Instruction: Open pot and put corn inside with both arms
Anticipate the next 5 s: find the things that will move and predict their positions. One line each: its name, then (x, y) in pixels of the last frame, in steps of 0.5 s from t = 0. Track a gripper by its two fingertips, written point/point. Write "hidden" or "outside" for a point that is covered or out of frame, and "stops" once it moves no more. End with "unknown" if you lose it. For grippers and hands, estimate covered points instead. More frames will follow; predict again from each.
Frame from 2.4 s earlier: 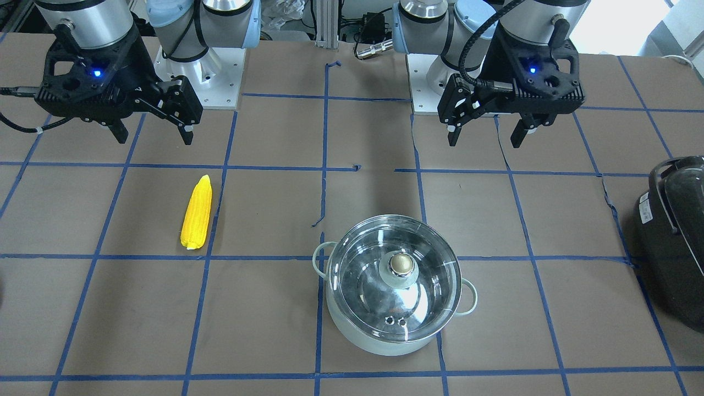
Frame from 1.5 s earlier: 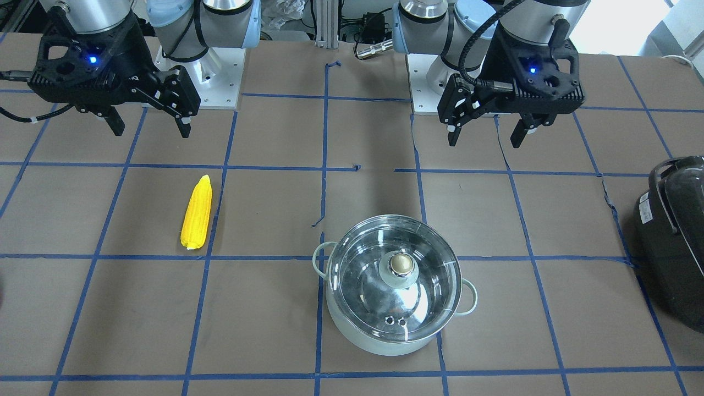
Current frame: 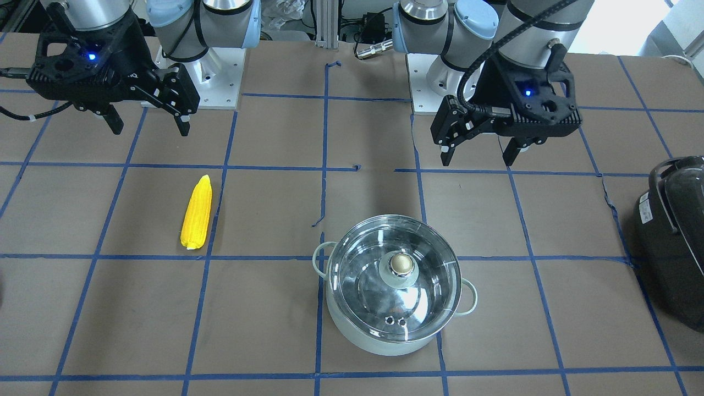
glass pot lid: (395, 276) (395, 276) (395, 276) (395, 276) (395, 276) (395, 276) (397, 276) (419, 273) (481, 268) (530, 267) (557, 276)
robot's left gripper: (502, 162)/(446, 162) (458, 209)/(404, 212) (421, 248)/(372, 253) (417, 261)/(370, 267) (415, 266)/(376, 270) (412, 268)/(382, 271) (411, 267)/(384, 270) (421, 262)/(394, 264) (485, 251)/(458, 253) (563, 258)/(535, 260) (585, 274)/(560, 272)

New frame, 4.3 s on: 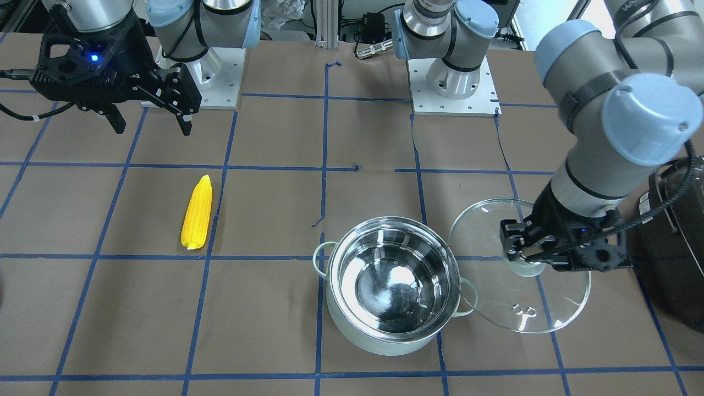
glass pot lid: (519, 264) (547, 273) (561, 275) (548, 267) (544, 264) (541, 262) (538, 264) stops
yellow corn cob: (197, 212) (197, 212) (197, 212) (197, 212) (197, 212) (197, 212) (197, 212) (197, 213) (191, 219) (188, 226) (204, 238)
robot's left gripper: (535, 254)/(508, 256) (581, 267)/(555, 267) (576, 270)/(553, 269) (563, 261)/(542, 261) (559, 256)/(539, 257) (562, 256)/(537, 258) (577, 252)/(538, 256) (561, 216)/(516, 219) (531, 153)/(481, 156) (513, 137)/(461, 139) (510, 135)/(456, 136)
robot's right gripper: (186, 132)/(125, 130) (185, 132)/(124, 130) (183, 136)/(121, 133) (186, 143)/(126, 140) (201, 177)/(148, 175) (217, 202)/(173, 201) (216, 207)/(177, 207) (216, 212)/(180, 212) (207, 216)/(189, 216) (198, 228)/(182, 227) (220, 240)/(202, 240)

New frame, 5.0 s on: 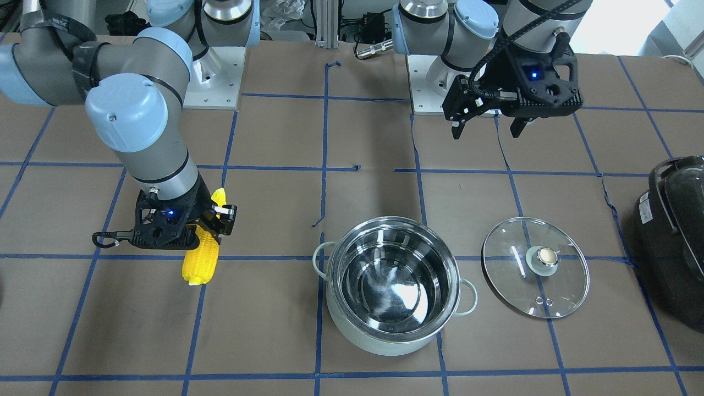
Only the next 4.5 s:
yellow corn cob: (205, 239) (295, 254) (361, 266) (377, 271) (390, 277) (383, 288) stops
robot's right gripper: (221, 240)/(203, 240) (308, 259)/(291, 256) (387, 268)/(371, 264) (406, 268)/(389, 264) (410, 269)/(380, 263) (399, 260)/(351, 252) (319, 216)/(264, 210) (249, 127)/(189, 124) (229, 109)/(170, 106) (219, 110)/(157, 110)

